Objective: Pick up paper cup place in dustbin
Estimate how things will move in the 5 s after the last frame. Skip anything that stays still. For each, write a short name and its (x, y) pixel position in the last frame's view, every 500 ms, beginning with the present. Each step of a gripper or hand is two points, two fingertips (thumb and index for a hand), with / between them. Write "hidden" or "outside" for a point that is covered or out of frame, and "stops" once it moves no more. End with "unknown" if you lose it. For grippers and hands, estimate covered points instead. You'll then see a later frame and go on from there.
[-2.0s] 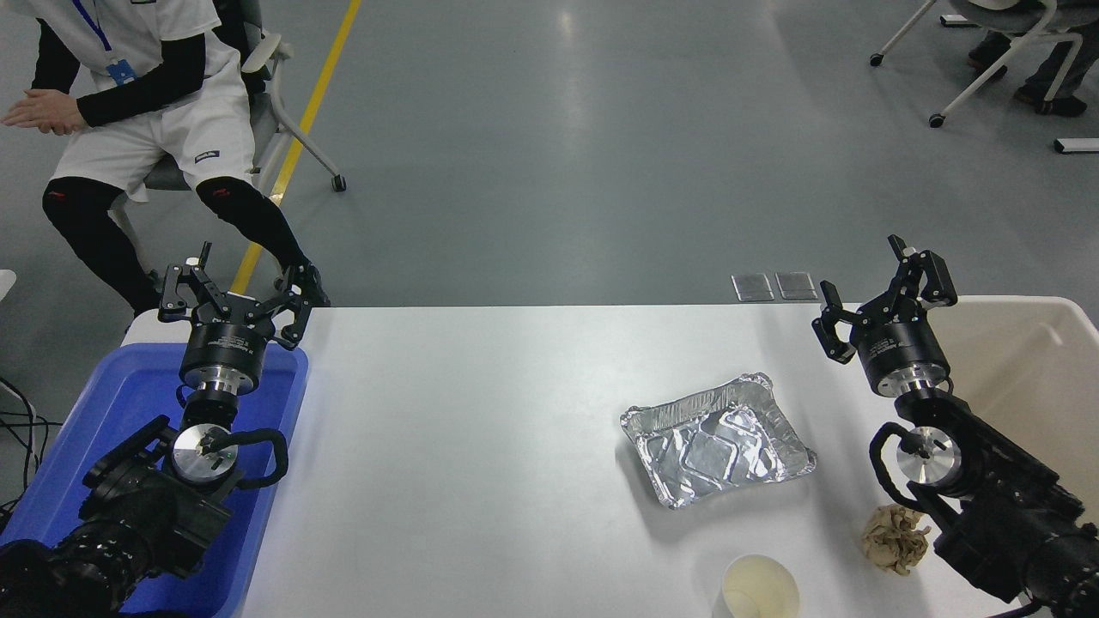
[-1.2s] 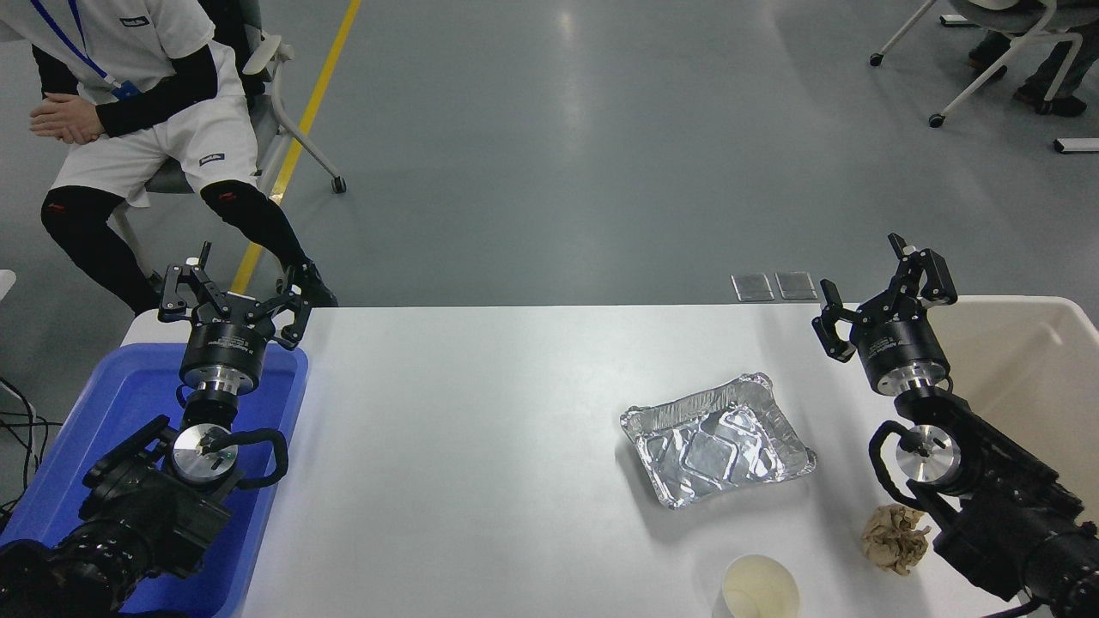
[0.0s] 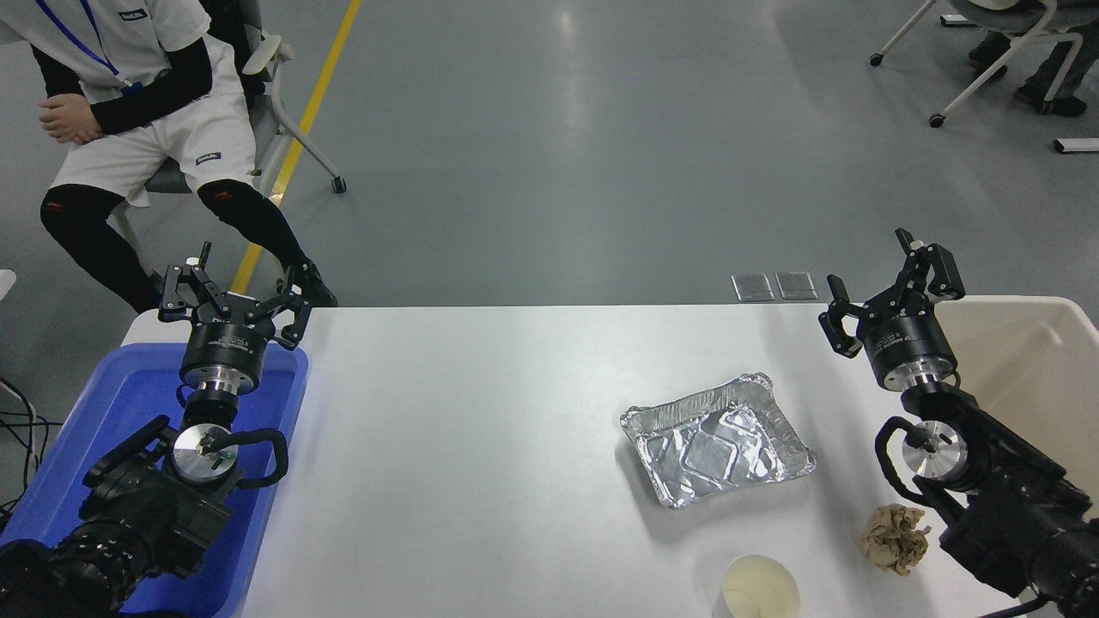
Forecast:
robot's right gripper: (895, 232)/(833, 275) (870, 238)/(814, 283) (826, 254)/(806, 311) (824, 292)/(834, 347) (836, 313)/(869, 366) (818, 325)/(881, 352) (824, 274)/(900, 265) (840, 259)/(919, 242) (819, 354)/(890, 342) (844, 437)/(917, 429) (824, 503)/(895, 504)

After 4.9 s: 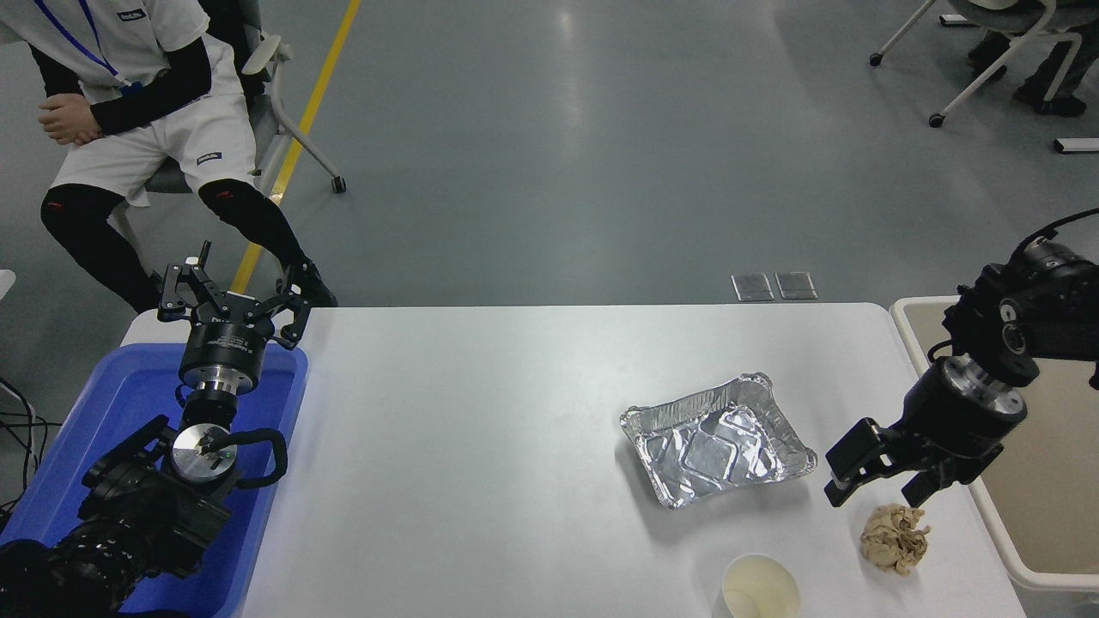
white paper cup: (759, 591) (759, 591) (759, 591) (759, 591) (759, 591) (759, 591) (759, 591) (759, 591) (759, 591) (756, 592) (777, 565)
left hand: (46, 98)/(41, 120) (46, 96)/(41, 119) (46, 98)/(41, 120) (46, 98)/(41, 120) (46, 98)/(41, 120) (46, 97)/(41, 119) (44, 90)/(39, 112) (38, 74)/(34, 96) (12, 88)/(3, 108) (5, 118)/(0, 137) (7, 110)/(0, 134)
right hand: (50, 98)/(39, 113) (50, 96)/(39, 112) (50, 98)/(39, 113) (50, 98)/(39, 113) (50, 98)/(39, 113) (50, 97)/(38, 112) (48, 90)/(36, 107) (41, 74)/(31, 91) (15, 88)/(2, 105) (5, 121)/(0, 140) (6, 114)/(0, 138)
robot's right gripper: (838, 493)/(910, 493) (759, 478)/(822, 498) (767, 463)/(831, 491) (789, 521)/(863, 528) (778, 571)/(854, 569) (778, 607)/(855, 604) (759, 603)/(836, 606) (746, 577)/(819, 584) (766, 593)/(792, 595) (781, 607)/(781, 607) (779, 591)/(779, 591)

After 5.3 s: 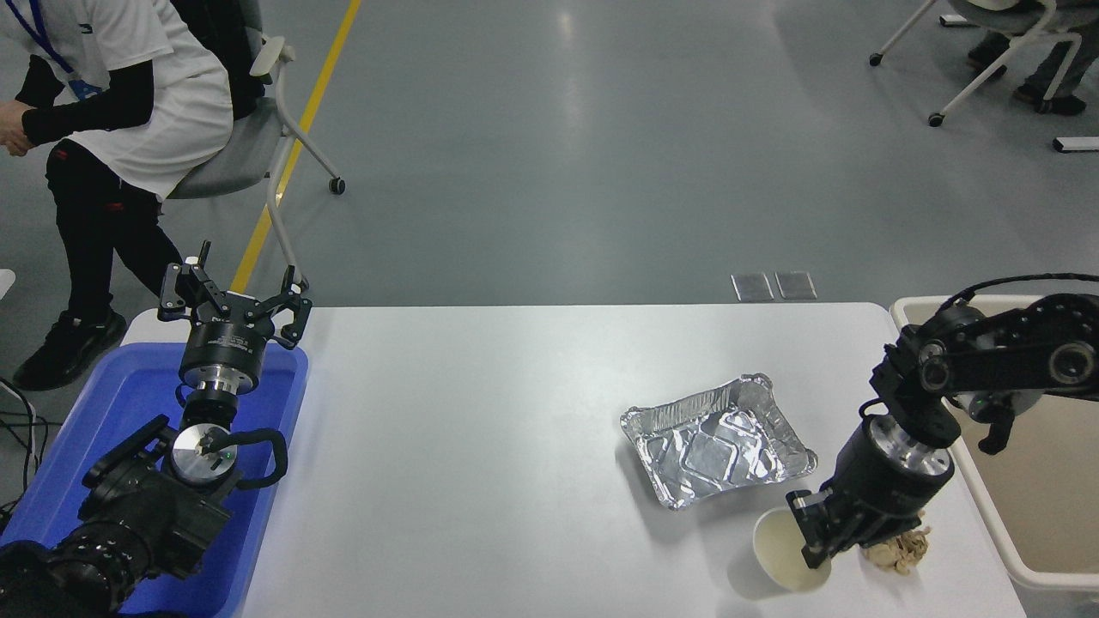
white paper cup: (790, 549) (802, 453) (823, 348) (848, 277) (914, 256) (993, 245) hidden hidden hidden (1070, 412) (1070, 414)
left hand: (9, 105)/(0, 132) (14, 105)/(2, 132) (15, 112)/(3, 139) (14, 116)/(8, 146) (13, 116)/(15, 149) stops
right hand: (7, 110)/(0, 136) (10, 108)/(0, 133) (11, 115)/(0, 140) (10, 120)/(8, 150) (8, 121)/(22, 158) stops
robot's right gripper: (803, 566)/(803, 566) (834, 456)/(834, 456) (853, 335)/(853, 335) (879, 271)/(879, 271) (950, 253)/(950, 253) outside outside outside outside outside outside

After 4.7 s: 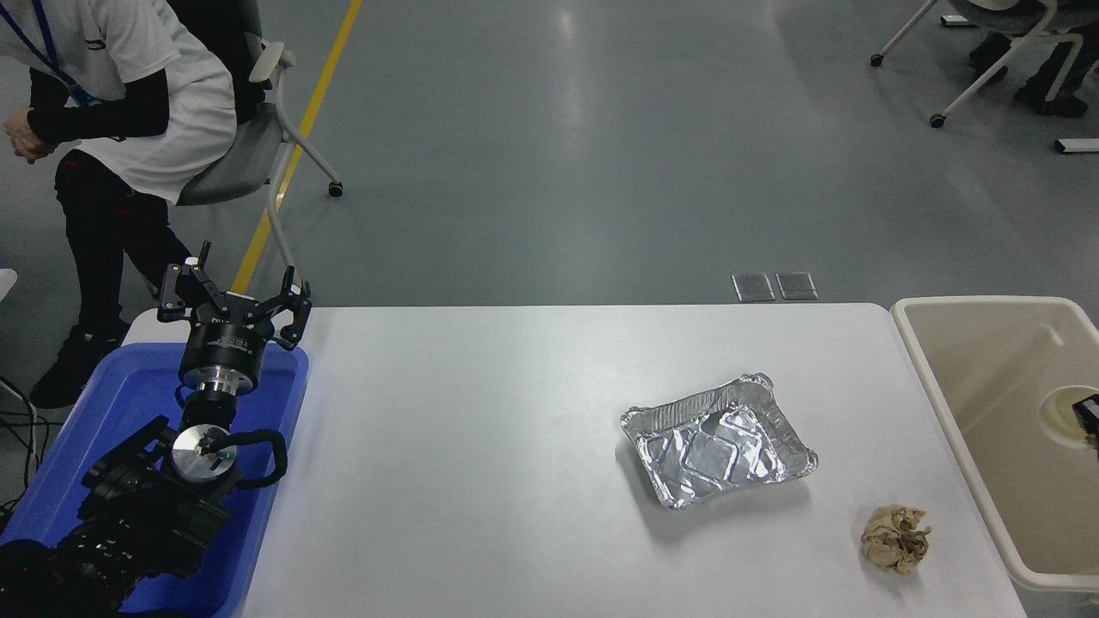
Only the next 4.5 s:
white paper cup: (1070, 412) (1070, 415) (1014, 464) hidden hidden hidden hidden hidden hidden hidden
robot's right gripper: outside outside (1090, 428)/outside outside (1091, 408)/outside (1090, 386)/outside (1068, 345)/outside (1004, 334)/(1077, 379) (940, 344)/(1025, 374) (927, 309)/(1024, 321)

